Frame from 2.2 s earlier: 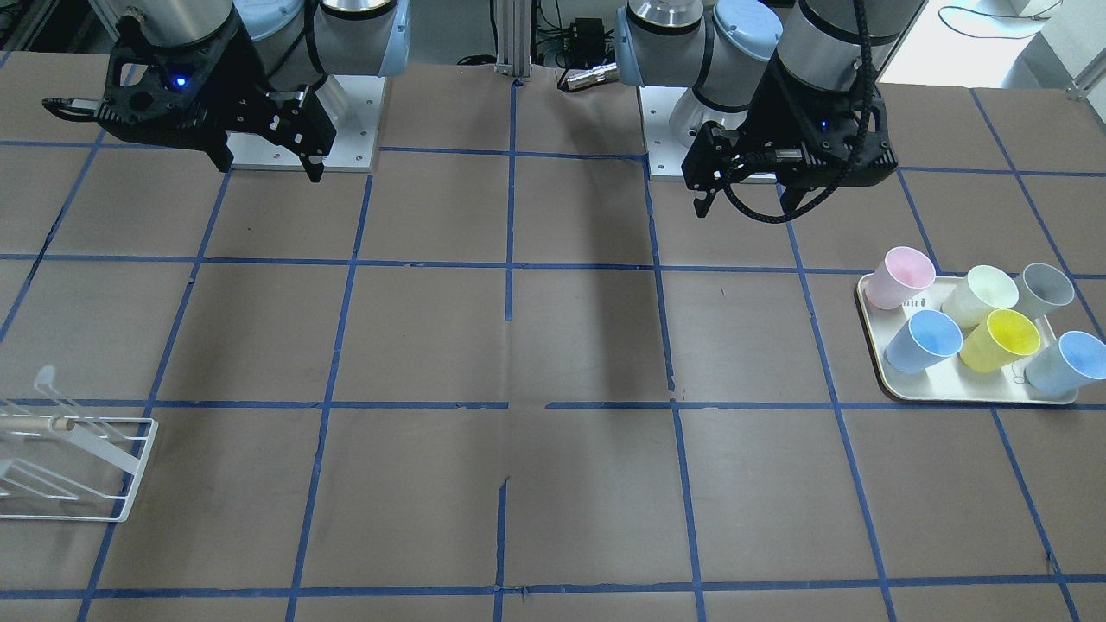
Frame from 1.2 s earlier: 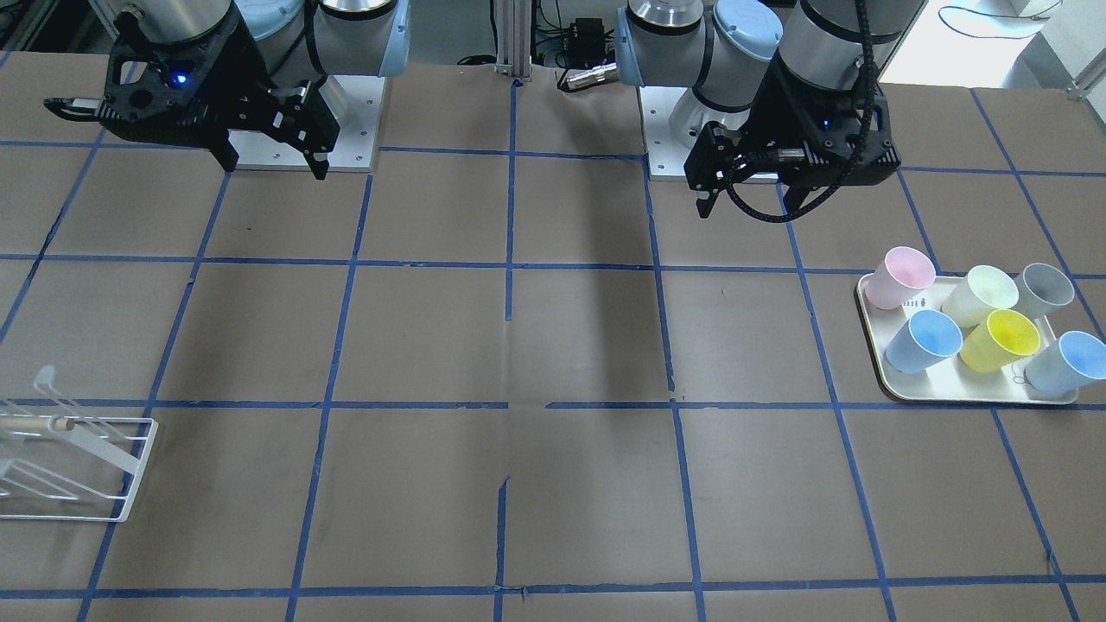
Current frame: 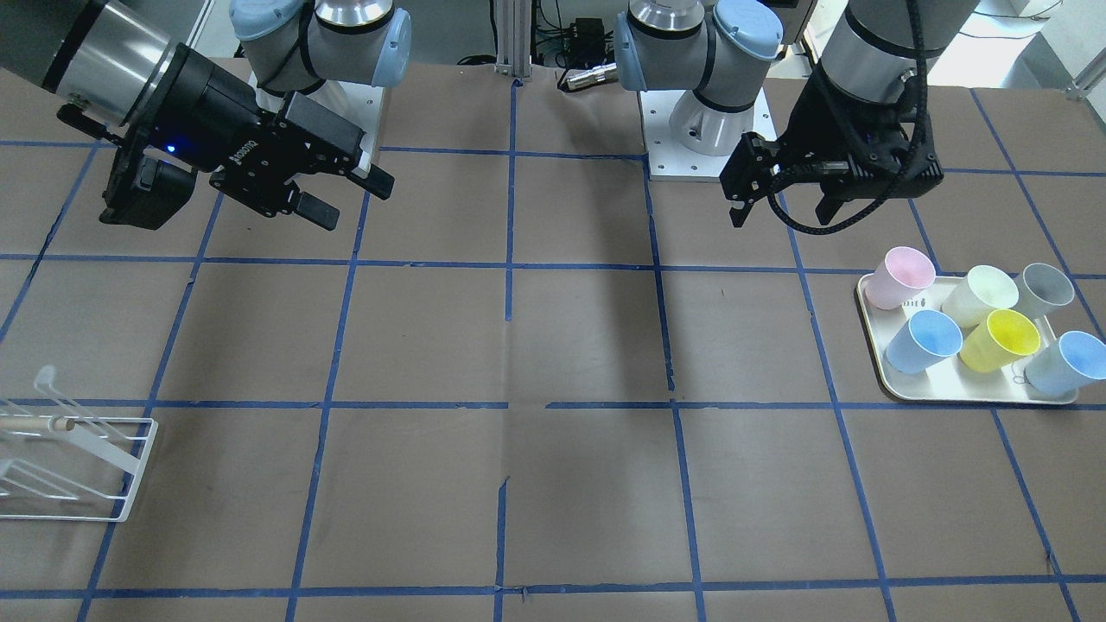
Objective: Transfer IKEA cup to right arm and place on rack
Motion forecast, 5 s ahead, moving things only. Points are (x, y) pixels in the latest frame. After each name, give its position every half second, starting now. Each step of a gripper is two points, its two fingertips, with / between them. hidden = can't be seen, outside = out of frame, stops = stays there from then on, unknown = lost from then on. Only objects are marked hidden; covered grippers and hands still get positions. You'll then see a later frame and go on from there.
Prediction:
light blue plastic cup: (921, 340) (921, 340) (921, 340) (921, 340) (921, 340) (921, 340) (920, 340) (919, 340) (919, 338) (881, 295) (843, 252)
robot's left gripper: (815, 223)/(737, 225) (908, 253)/(832, 251) (986, 284)/(915, 280) (988, 326)/(924, 321) (995, 340)/(938, 338) (982, 345)/(931, 342) (963, 347)/(928, 345) (946, 349)/(939, 348) (944, 343)/(943, 343) (937, 298)/(936, 298) (854, 245)/(854, 244)
robot's right gripper: (389, 192)/(340, 220) (418, 173)/(388, 217) (430, 167)/(420, 218) (500, 152)/(484, 204) (515, 140)/(507, 197) stops

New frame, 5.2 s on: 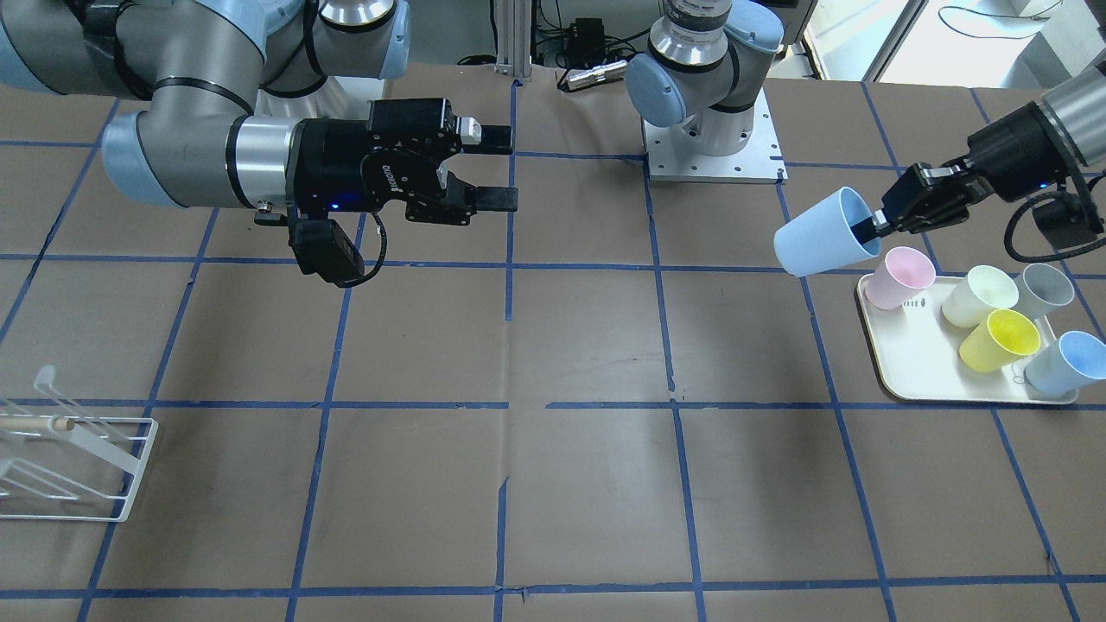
light blue plastic cup: (826, 233) (704, 156) (656, 137) (608, 118) (595, 117) (586, 117) (582, 116) stops
robot's left gripper: (809, 221)/(809, 221) (711, 162)/(710, 161) (654, 144)/(654, 142) (627, 147)/(627, 145) (611, 153)/(611, 151) (606, 149)/(606, 148) (599, 148)/(599, 147) stops
robot's right gripper: (514, 143)/(518, 195) (518, 142)/(521, 192) (519, 141)/(522, 191) (522, 134)/(527, 182) (535, 117)/(542, 165) (540, 120)/(546, 165) (548, 123)/(551, 157) (548, 122)/(552, 155) (545, 117)/(549, 151) (544, 105)/(549, 139) (546, 103)/(550, 134)

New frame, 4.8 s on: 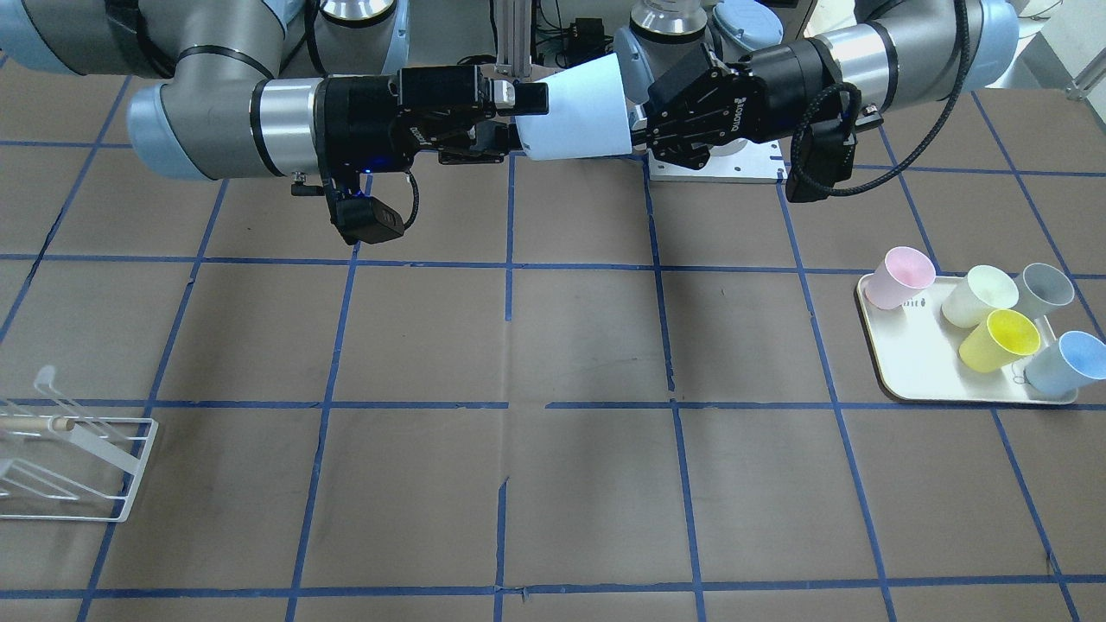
light blue plastic cup: (575, 111) (578, 109) (580, 108) (566, 116) (540, 133) (471, 175) (376, 234) (277, 287) (162, 300) (63, 319) (38, 356)
robot's left gripper: (597, 141)/(597, 139) (597, 140)/(597, 139) (602, 149)/(598, 112) (619, 154)/(611, 97) (703, 163)/(665, 134) (788, 202)/(728, 199) (787, 275)/(712, 281) (769, 264)/(693, 271) (776, 250)/(698, 257) stops
robot's right gripper: (545, 102)/(549, 134) (551, 105)/(553, 131) (551, 106)/(554, 131) (544, 109)/(547, 133) (517, 124)/(525, 145) (470, 176)/(468, 192) (381, 243)/(361, 247) (281, 274)/(240, 272) (149, 282)/(91, 278) (74, 307)/(12, 302) (48, 340)/outside

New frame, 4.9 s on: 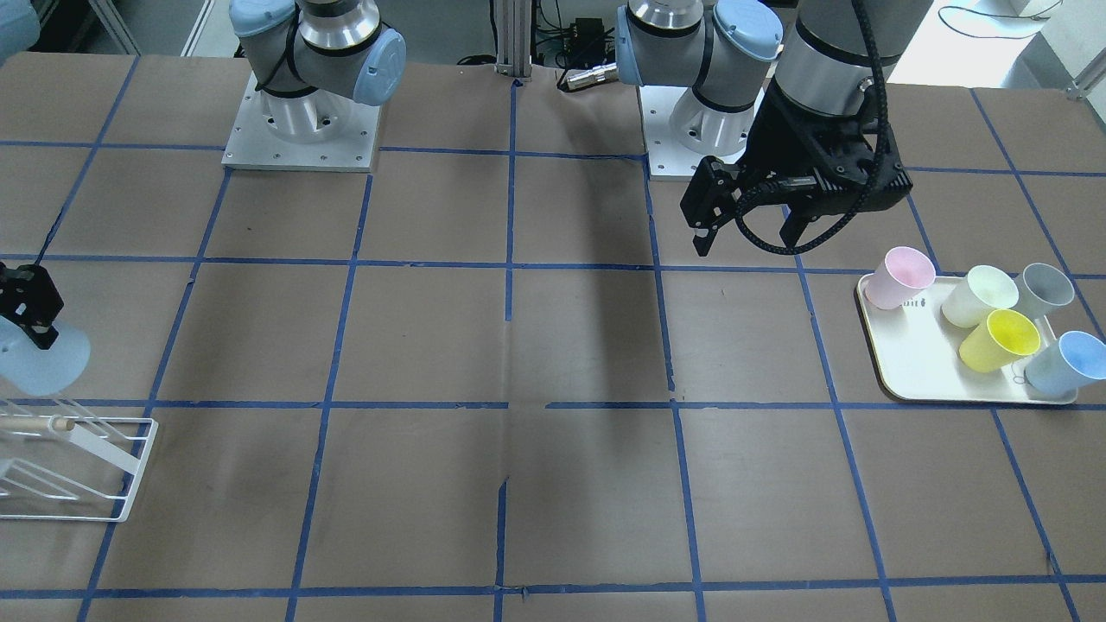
light blue plastic cup: (38, 356) (35, 361) (37, 371) (40, 382) (47, 388) (54, 389) (68, 390) stops
robot's right gripper: (49, 339)/outside (42, 347)/outside (41, 362)/outside (48, 372)/outside (59, 380)/(3, 375) (69, 383)/(14, 379) (80, 385)/(19, 380) (67, 368)/outside (92, 289)/(8, 282) (179, 212)/(98, 205) (280, 199)/(199, 191)

